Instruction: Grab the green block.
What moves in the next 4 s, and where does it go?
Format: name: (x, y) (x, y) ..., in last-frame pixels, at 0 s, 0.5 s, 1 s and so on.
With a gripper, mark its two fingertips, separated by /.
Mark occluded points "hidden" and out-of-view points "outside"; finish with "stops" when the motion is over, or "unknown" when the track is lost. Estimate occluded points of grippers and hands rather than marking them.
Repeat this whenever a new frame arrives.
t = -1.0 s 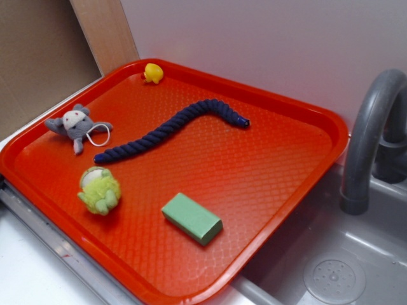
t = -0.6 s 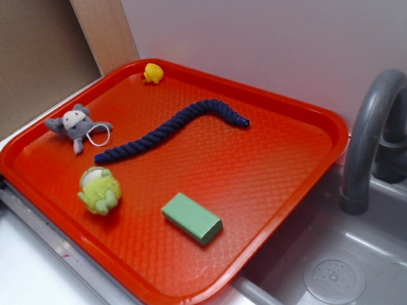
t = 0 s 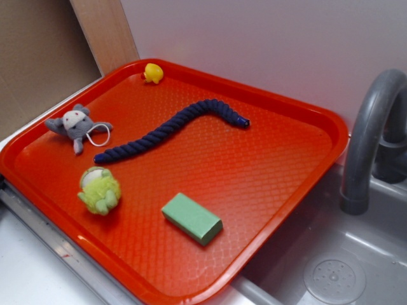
green block: (192, 219) (192, 219) (192, 219) (192, 219) (192, 219) (192, 219) (170, 230) (102, 114) (25, 30)
robot gripper: outside (47, 69)/(86, 23) (86, 124)/(129, 78) (126, 178)/(171, 134) (149, 209)/(190, 168) (169, 235)/(202, 197) (165, 255)/(186, 230) (105, 136)/(108, 115) (37, 41)/(31, 27)

